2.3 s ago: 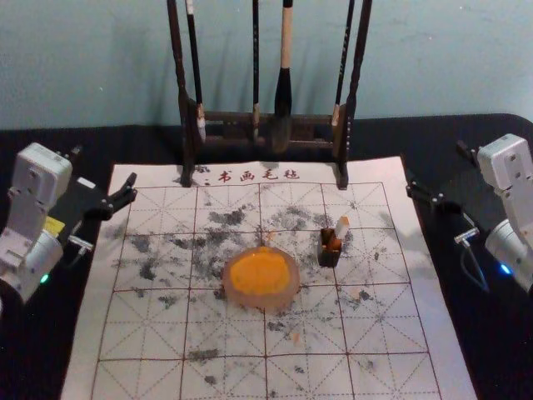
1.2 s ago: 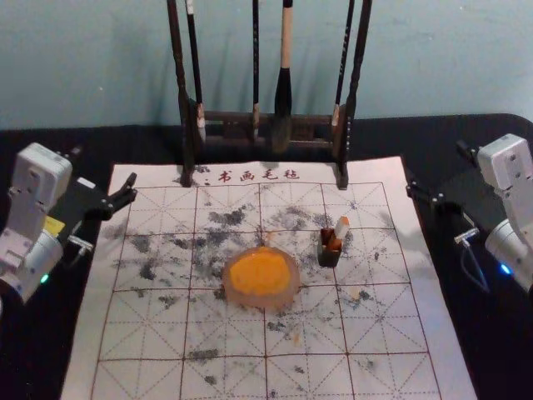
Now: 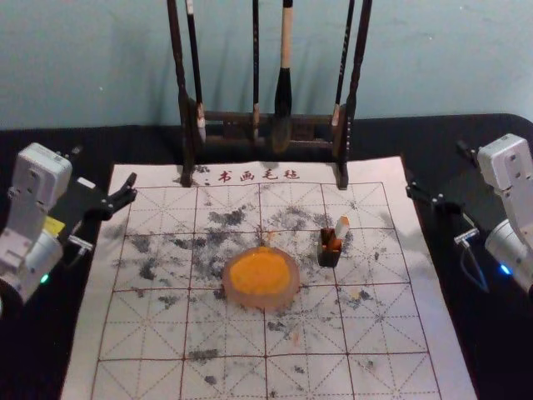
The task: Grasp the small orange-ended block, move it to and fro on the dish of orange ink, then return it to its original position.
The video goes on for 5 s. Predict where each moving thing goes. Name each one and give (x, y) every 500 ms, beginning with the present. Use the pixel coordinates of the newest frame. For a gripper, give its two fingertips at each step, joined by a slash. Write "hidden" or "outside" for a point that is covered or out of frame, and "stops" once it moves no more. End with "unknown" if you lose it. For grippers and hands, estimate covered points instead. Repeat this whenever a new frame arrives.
small orange-ended block: (338, 234) (338, 234) (338, 234) (338, 234) (338, 234) (338, 234) (338, 234) (339, 232) (340, 231) (341, 220) (342, 184)
robot's right gripper: (409, 170)/(458, 143) (378, 212)/(422, 185) (333, 245)/(374, 220) (315, 226)/(358, 208) (314, 223)/(356, 206) (317, 222)/(351, 207) (327, 218)/(342, 212) (332, 217)/(339, 214) (333, 216)/(339, 214) (336, 198)/(343, 195) (333, 164)/(339, 159)

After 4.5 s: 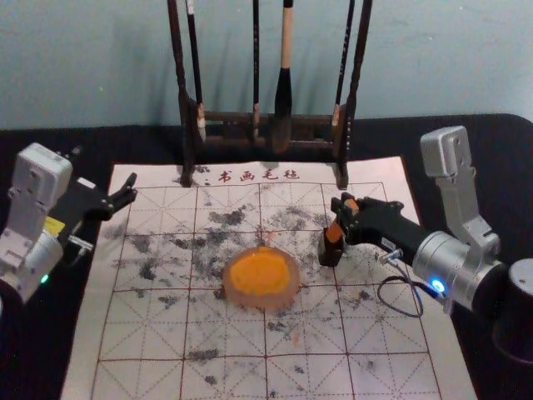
small orange-ended block: (341, 220) (342, 184) (289, 195) (262, 222) (263, 234) (262, 240) (261, 246) (260, 246) (264, 244) (271, 246) (274, 256)
robot's right gripper: (336, 198)/(343, 195) (333, 164)/(339, 159) (274, 178)/(278, 172) (246, 207)/(249, 201) (247, 219)/(250, 213) (247, 226)/(250, 220) (244, 232)/(247, 226) (243, 232)/(246, 226) (245, 230)/(248, 223) (255, 232)/(258, 225) (258, 241)/(261, 235)

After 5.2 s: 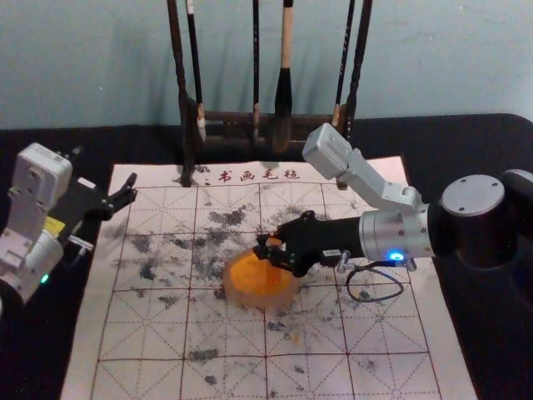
small orange-ended block: (274, 261) (261, 267) (254, 259) (249, 250) (260, 244) (270, 245) (273, 255) (267, 263) (254, 263) (248, 257) (252, 251)
robot's right gripper: (255, 247)/(258, 241) (242, 254)/(244, 247) (231, 249)/(233, 242) (231, 236)/(234, 230) (242, 229)/(245, 223) (253, 230)/(256, 224) (258, 240)/(260, 233) (251, 250)/(254, 244) (235, 249)/(238, 243) (229, 244)/(231, 237) (232, 235)/(235, 229)

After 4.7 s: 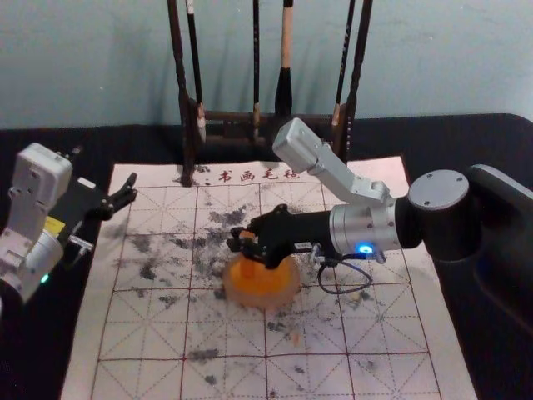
small orange-ended block: (247, 254) (254, 248) (261, 243) (268, 244) (270, 246) (272, 246) (274, 246) (276, 250) (278, 255) (270, 261) (260, 267)
robot's right gripper: (229, 239)/(232, 233) (235, 233)/(238, 227) (245, 230)/(248, 223) (253, 232)/(256, 226) (256, 235)/(259, 228) (254, 231)/(257, 224) (259, 234)/(262, 227) (263, 238)/(266, 231) (266, 244)/(268, 237) (258, 253)/(260, 245) (244, 256)/(246, 249)

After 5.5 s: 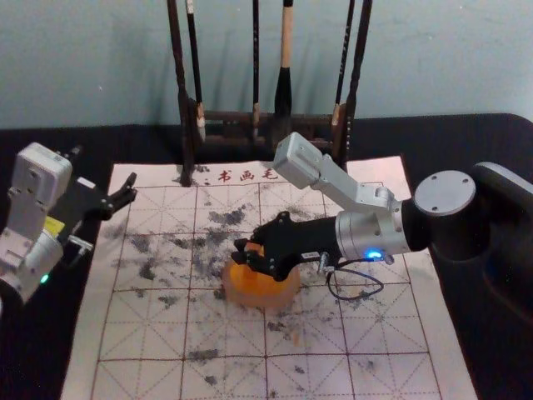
small orange-ended block: (252, 262) (250, 254) (257, 248) (265, 245) (271, 244) (277, 250) (275, 259) (267, 264) (260, 264) (254, 262) (255, 254)
robot's right gripper: (234, 252)/(236, 245) (233, 244)/(235, 237) (240, 236)/(243, 229) (247, 232)/(249, 225) (254, 232)/(257, 225) (260, 239)/(262, 232) (259, 248)/(261, 241) (250, 255)/(252, 248) (240, 252)/(242, 245) (234, 250)/(236, 243) (236, 243)/(238, 236)

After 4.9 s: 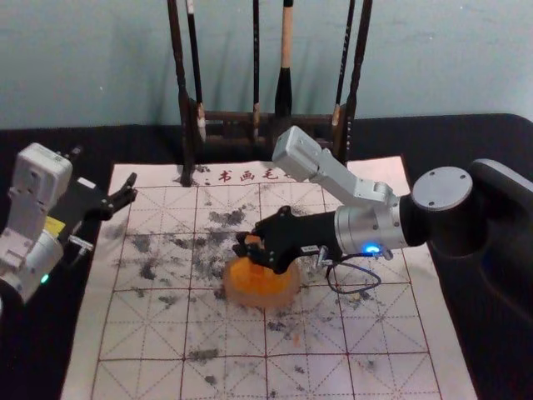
small orange-ended block: (254, 256) (258, 248) (263, 240) (264, 227) (270, 215) (294, 201) (328, 200) (342, 209) (342, 218) (343, 222) (344, 223)
robot's right gripper: (235, 245)/(237, 238) (239, 238)/(242, 231) (244, 229)/(246, 223) (246, 211)/(249, 205) (250, 201)/(254, 195) (280, 180)/(284, 175) (317, 180)/(322, 175) (331, 189)/(336, 185) (331, 199)/(337, 195) (332, 201)/(338, 197) (333, 204)/(338, 200)

